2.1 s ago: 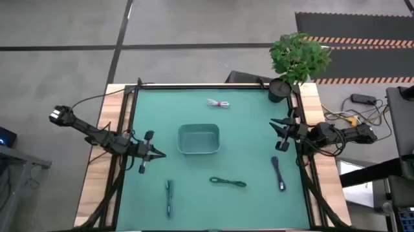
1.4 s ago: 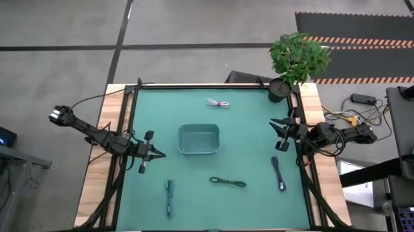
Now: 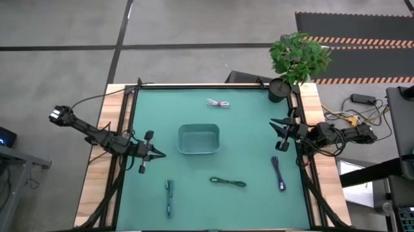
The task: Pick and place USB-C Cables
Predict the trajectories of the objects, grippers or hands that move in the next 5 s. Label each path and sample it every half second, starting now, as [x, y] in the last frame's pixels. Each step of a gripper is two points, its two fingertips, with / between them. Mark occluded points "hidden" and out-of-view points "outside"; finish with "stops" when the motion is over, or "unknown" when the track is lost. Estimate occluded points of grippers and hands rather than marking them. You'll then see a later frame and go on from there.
left gripper: [166, 155]/[166, 156] [166, 155]/[166, 156] [166, 154]/[166, 155] [162, 148]/[162, 150] [158, 140]/[158, 141] [168, 136]/[168, 138] [185, 141]/[185, 143] [194, 154]/[194, 156] [191, 176]/[189, 178] [176, 193]/[170, 196] [174, 197]/[163, 200]

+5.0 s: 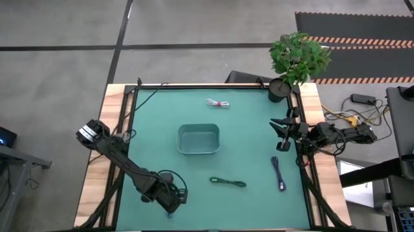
teal bundled cable: [169, 198] [169, 198] [169, 198] [169, 198] [169, 198] [169, 198] [171, 198] [180, 191] [189, 184] [195, 171] [199, 150]
left gripper: [175, 197]/[163, 200] [175, 197]/[163, 200] [175, 196]/[163, 199] [174, 197]/[165, 199] [172, 198]/[166, 200] [171, 199]/[168, 200] [172, 198]/[169, 198] [180, 190]/[179, 191] [188, 182]/[189, 185] [194, 169]/[196, 172] [198, 149]/[198, 152]
right gripper: [270, 119]/[269, 122] [270, 119]/[269, 122] [270, 119]/[269, 122] [270, 119]/[269, 122] [270, 119]/[269, 122] [270, 119]/[269, 122] [270, 119]/[269, 122] [271, 119]/[269, 122] [271, 119]/[270, 122] [272, 121]/[271, 125] [274, 126]/[273, 130]

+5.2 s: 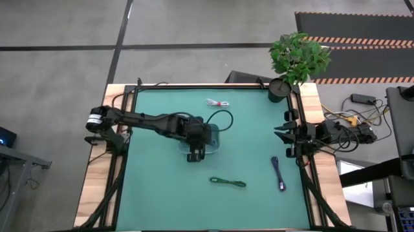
teal bundled cable: [200, 142] [199, 131] stops
left gripper: [199, 140]/[199, 144] [199, 130]/[199, 133] stops

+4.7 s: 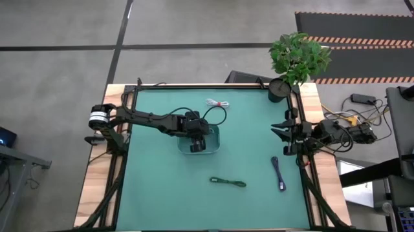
left gripper: [197, 132]/[197, 135] [197, 132]/[197, 135] [197, 132]/[197, 135] [197, 132]/[197, 135] [197, 131]/[197, 136] [197, 130]/[198, 137] [197, 130]/[198, 139] [204, 139]/[204, 147] [211, 148]/[210, 156] [208, 149]/[207, 158] [197, 145]/[196, 154]

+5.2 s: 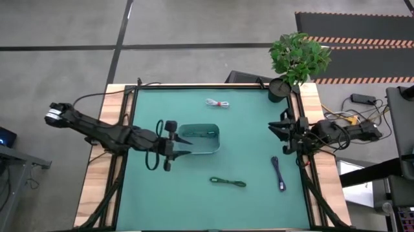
left gripper: [193, 144]/[192, 152] [193, 144]/[192, 152] [192, 143]/[191, 152] [192, 143]/[191, 152] [188, 141]/[187, 150] [182, 138]/[182, 146] [176, 134]/[176, 142] stops
right gripper: [268, 123]/[268, 127] [256, 127]/[256, 131] [238, 132]/[238, 135] [229, 129]/[228, 132] [224, 120]/[223, 124] [221, 110]/[220, 114] [218, 101]/[217, 104] [220, 100]/[219, 106] [220, 99]/[220, 105] [220, 101]/[219, 106] [219, 102]/[218, 106]

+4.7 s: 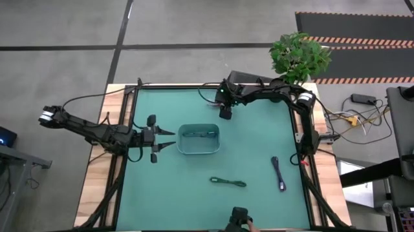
white cable with red tie: [218, 104] [217, 104] [217, 104] hidden hidden [219, 119] [221, 125] [225, 132] [227, 136] [229, 139] [229, 139]
left gripper: [176, 134]/[176, 142] [176, 134]/[176, 142] [176, 133]/[177, 142] [177, 132]/[177, 140] [180, 133]/[180, 141] [183, 133]/[184, 142] [185, 133]/[187, 142] [188, 133]/[189, 142] [193, 135]/[195, 144] stops
right gripper: [219, 102]/[219, 106] [219, 102]/[218, 106] [219, 102]/[218, 105] [218, 99]/[217, 102] [220, 111]/[219, 113] [221, 122]/[221, 124] [223, 127]/[223, 129] [227, 134]/[226, 137] [228, 138]/[228, 141] [230, 141]/[230, 144] [230, 141]/[230, 144]

